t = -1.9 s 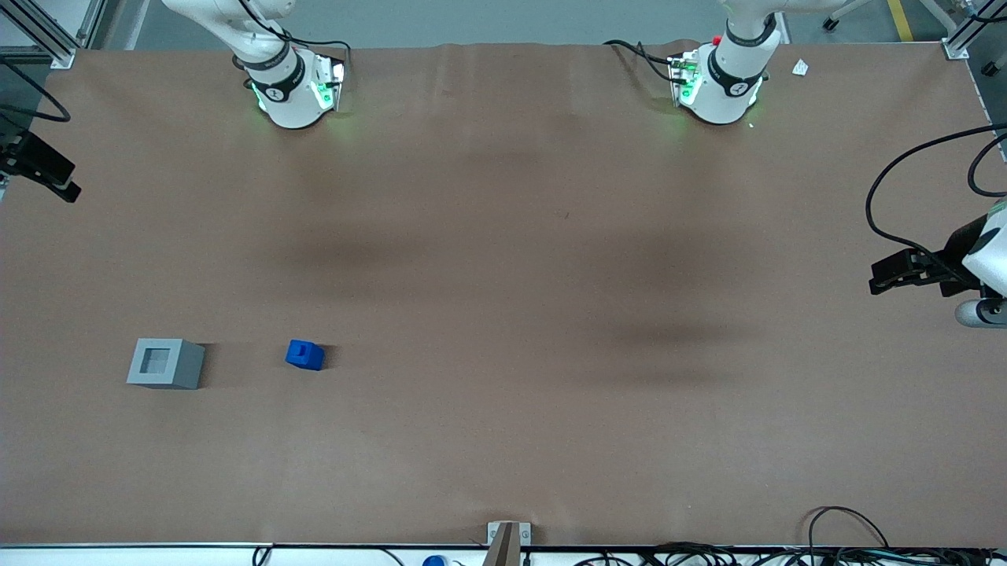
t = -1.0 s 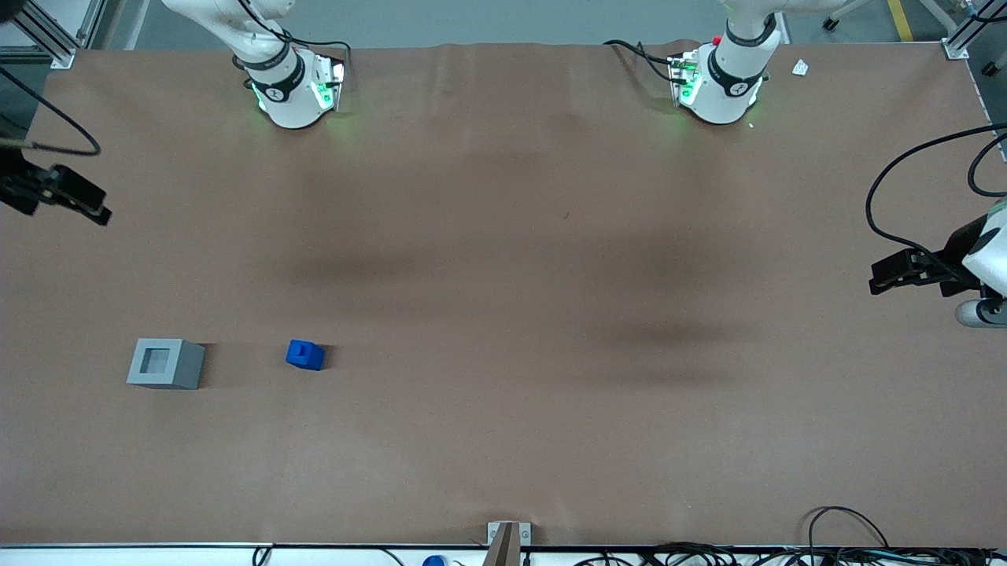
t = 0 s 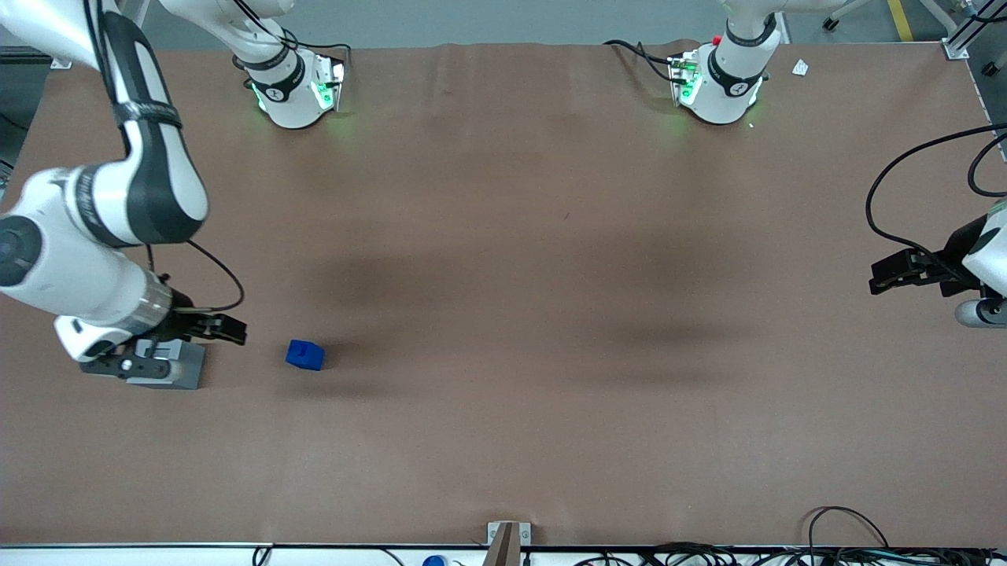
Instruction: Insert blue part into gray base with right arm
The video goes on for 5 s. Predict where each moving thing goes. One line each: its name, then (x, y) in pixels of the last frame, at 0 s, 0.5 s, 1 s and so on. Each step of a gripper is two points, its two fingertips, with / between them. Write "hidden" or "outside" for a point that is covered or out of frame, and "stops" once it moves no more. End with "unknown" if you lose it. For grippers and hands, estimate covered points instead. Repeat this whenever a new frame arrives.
blue block part: (305, 355) (305, 355) (305, 355) (305, 355) (305, 355) (304, 354) (304, 353) (248, 347) (182, 342) (164, 343) (146, 349)
gripper: (193, 336)/(242, 340) (229, 349)/(274, 352) (265, 351)/(308, 356) (290, 364)/(331, 367) (284, 360)/(326, 364) (284, 356)/(320, 360) (290, 352)/(313, 355) (253, 352)/(278, 354) (156, 343)/(182, 342) (149, 346)/(175, 344) (125, 352)/(152, 351)

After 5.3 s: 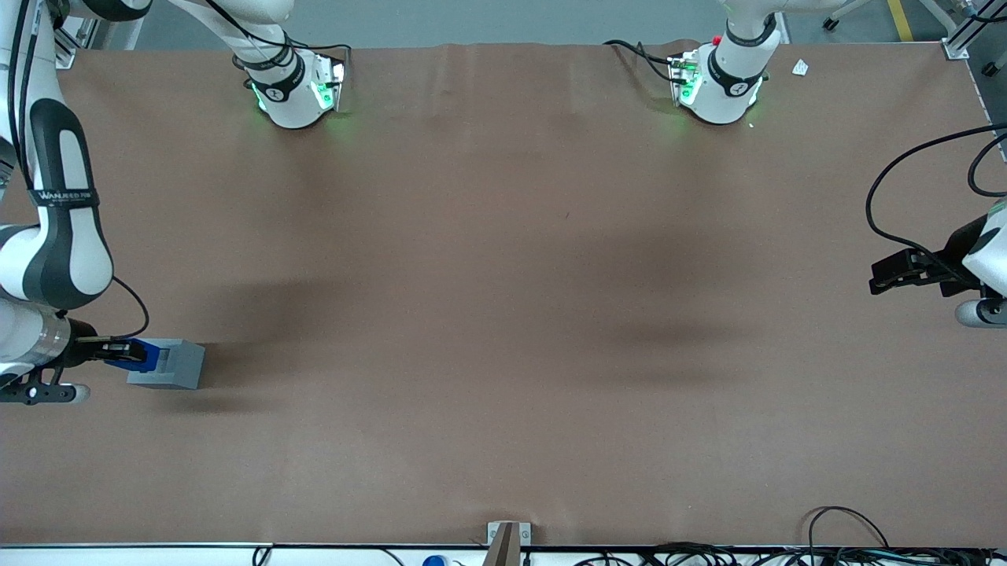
gripper: (118, 357)/(143, 357) (124, 356)/(149, 356) (132, 354)/(157, 355) (130, 355)/(155, 355) (128, 356)/(152, 357) (129, 357)/(153, 358) (133, 362)/(157, 363) (127, 366)/(159, 367) (115, 372)/(161, 374) (39, 319)/(97, 322) outside/(62, 255)

